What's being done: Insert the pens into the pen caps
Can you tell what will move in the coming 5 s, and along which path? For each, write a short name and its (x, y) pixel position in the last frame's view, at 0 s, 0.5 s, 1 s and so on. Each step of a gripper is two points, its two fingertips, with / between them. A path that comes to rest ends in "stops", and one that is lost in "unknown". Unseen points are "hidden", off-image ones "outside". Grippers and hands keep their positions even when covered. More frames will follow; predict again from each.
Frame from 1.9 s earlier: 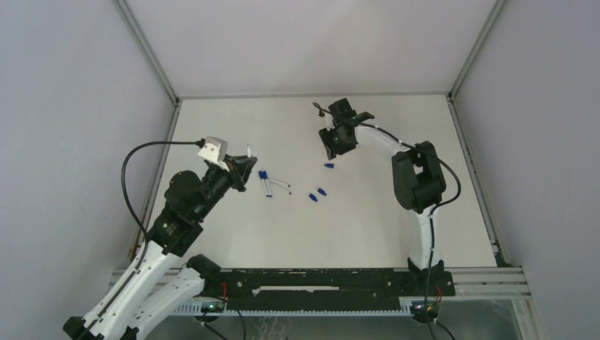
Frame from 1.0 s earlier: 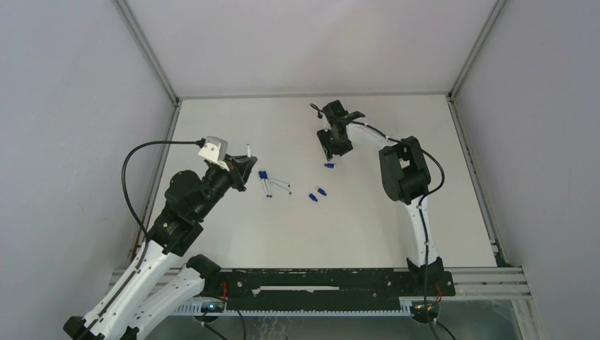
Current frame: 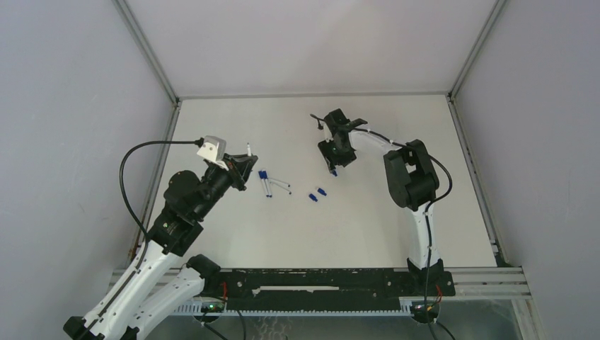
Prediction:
white pen: (249, 156) (250, 156) (250, 156) (256, 157) (273, 156) (302, 153) (315, 162) (321, 169) stops
blue pen cap: (334, 172) (336, 171) (336, 171) (337, 168) (339, 156) (346, 135) (342, 136) (333, 141) (327, 144) (325, 148) (323, 149)
robot's left gripper: (255, 155)/(256, 155) (255, 155)/(256, 156) (255, 155)/(256, 156) (256, 156)/(257, 156) (280, 160)/(280, 160) (312, 154)/(313, 154) (325, 166)/(325, 167) (329, 172)/(329, 173) stops
robot's right gripper: (331, 171)/(343, 166) (334, 172)/(340, 169) (332, 171)/(338, 168) (334, 170)/(335, 169) (333, 139)/(334, 138) (346, 129)/(347, 128) (342, 129)/(343, 128) (332, 136)/(332, 135) (326, 139)/(327, 137) (325, 143)/(325, 141) (323, 144)/(324, 143)

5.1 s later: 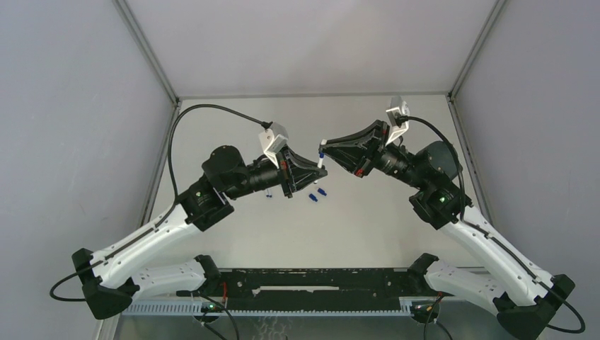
white pen: (319, 167) (316, 164) (313, 160) (316, 162) (317, 163) (317, 164) (316, 165) (309, 166) (303, 168) (295, 173) (286, 182)
blue pen cap: (322, 149) (320, 146) (315, 142) (318, 145) (319, 146) (319, 147) (317, 148) (312, 150) (307, 152) (300, 157) (292, 165)
robot's left gripper: (327, 170)/(327, 171) (324, 167)/(324, 168) (322, 163)/(322, 163) (324, 165)/(324, 166) (324, 166)/(325, 166) (325, 166)/(326, 166) (323, 166)/(324, 167) (316, 166)/(316, 166) (309, 167)/(309, 167) (301, 170)/(301, 170) (281, 191)/(282, 191)
robot's right gripper: (321, 146)/(321, 144) (317, 151)/(319, 147) (319, 156)/(324, 142) (317, 137)/(325, 120) (310, 136)/(317, 124) (311, 136)/(312, 134) (310, 140)/(311, 138) (305, 141)/(306, 140) (300, 146)/(301, 144) (292, 152)/(294, 151) (275, 173)/(276, 172)

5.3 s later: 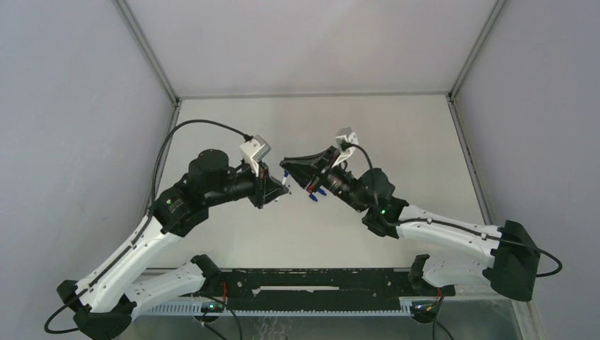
white pen: (281, 187) (288, 156) (286, 146) (281, 155) (269, 147) hidden hidden (256, 189) stops
blue pen cap: (288, 170) (291, 140) (287, 131) (279, 143) (265, 128) hidden hidden hidden hidden (253, 178) (253, 178)
robot's left gripper: (286, 185)/(287, 186) (296, 157)/(296, 158) (295, 145)/(295, 146) (292, 162)/(292, 163) (272, 149)/(273, 150) (252, 178)/(253, 178) (254, 190)/(255, 190) (257, 190)/(258, 189) (256, 190)/(259, 189) (243, 170)/(250, 168) (227, 165)/(237, 163)
robot's right gripper: (281, 166)/(282, 164) (286, 133)/(288, 131) (293, 155)/(297, 144) (316, 182)/(318, 168) (320, 177)/(326, 169) (319, 191)/(324, 184) (320, 196)/(325, 189) (321, 198)/(326, 191) (321, 198)/(326, 191) (313, 188)/(319, 182) (286, 178)/(291, 173)

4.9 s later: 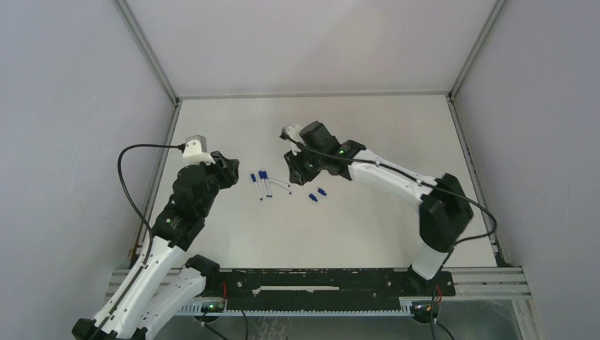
white pen: (279, 181) (279, 181) (280, 181) (280, 179) (287, 179) (298, 173) (285, 165) (275, 160) (273, 160) (271, 161) (253, 158)
robot's left gripper: (228, 163)/(237, 161) (225, 168)/(235, 167) (222, 168)/(232, 167) (220, 168)/(230, 166) (219, 168)/(230, 166) (240, 166)/(252, 163) (264, 165)/(273, 162) (270, 162)/(277, 159) (275, 158)/(277, 158) (276, 161)/(276, 161) (255, 158)/(255, 158)
robot's right gripper: (291, 180)/(296, 175) (282, 177)/(286, 172) (283, 181)/(287, 176) (283, 182)/(287, 178) (293, 180)/(293, 180) (301, 177)/(301, 177) (286, 169)/(286, 169) (278, 166)/(278, 166) (276, 165)/(276, 165) (280, 169)/(284, 166) (316, 178)/(324, 172)

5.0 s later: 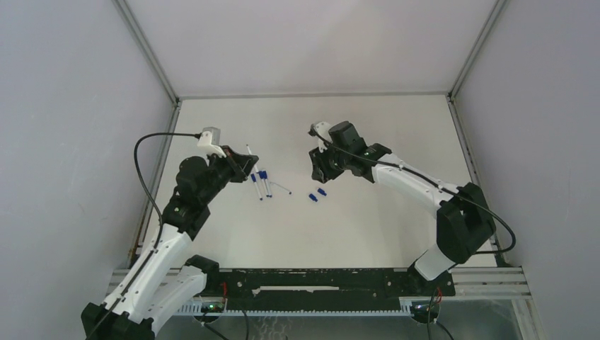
white pen: (253, 158) (249, 159) (248, 159) (248, 159) (265, 168) (295, 173) (312, 176) stops
blue pen cap: (322, 192) (322, 192) (322, 192) (323, 191) (326, 157) (335, 147) (331, 149) (322, 156) (319, 160) stops
robot's left gripper: (256, 157)/(256, 157) (253, 157)/(253, 157) (252, 157)/(252, 157) (251, 157)/(251, 157) (266, 167)/(266, 167) (308, 178)/(308, 178) (321, 181)/(321, 181) (322, 183)/(322, 183) (322, 182)/(322, 182) stops
robot's right gripper: (313, 176)/(321, 170) (318, 186)/(327, 179) (318, 191)/(325, 185) (320, 189)/(321, 188) (323, 154)/(323, 154) (346, 132)/(346, 132) (330, 143)/(330, 143) (320, 151)/(320, 151) (319, 153)/(319, 153) stops

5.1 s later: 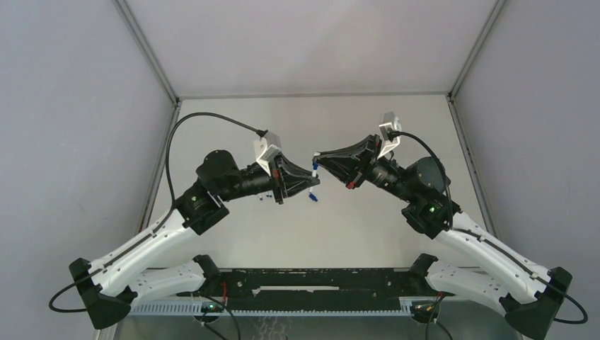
white pen: (313, 178) (309, 178) (304, 179) (300, 179) (295, 184) (288, 192) (281, 172) (277, 141) (266, 148) (239, 166) (242, 181)
blue pen cap: (316, 162) (311, 162) (308, 163) (306, 164) (302, 169) (295, 178) (283, 156) (272, 125) (262, 133) (234, 151) hidden
robot's left gripper: (319, 178)/(319, 178) (314, 177)/(314, 177) (309, 176)/(309, 176) (305, 174)/(305, 174) (302, 181)/(302, 181) (283, 203)/(283, 203) (295, 166)/(295, 166) (283, 140)/(283, 140) (272, 133)/(272, 133) (241, 169)/(241, 169) (244, 181)/(244, 181)
robot's right gripper: (315, 156)/(315, 156) (311, 158)/(311, 158) (306, 159)/(306, 159) (304, 162)/(304, 162) (301, 172)/(301, 172) (284, 194)/(284, 194) (293, 154)/(294, 152) (298, 174)/(303, 164) (305, 185)/(312, 177) (307, 197)/(314, 190) (309, 203)/(317, 196)

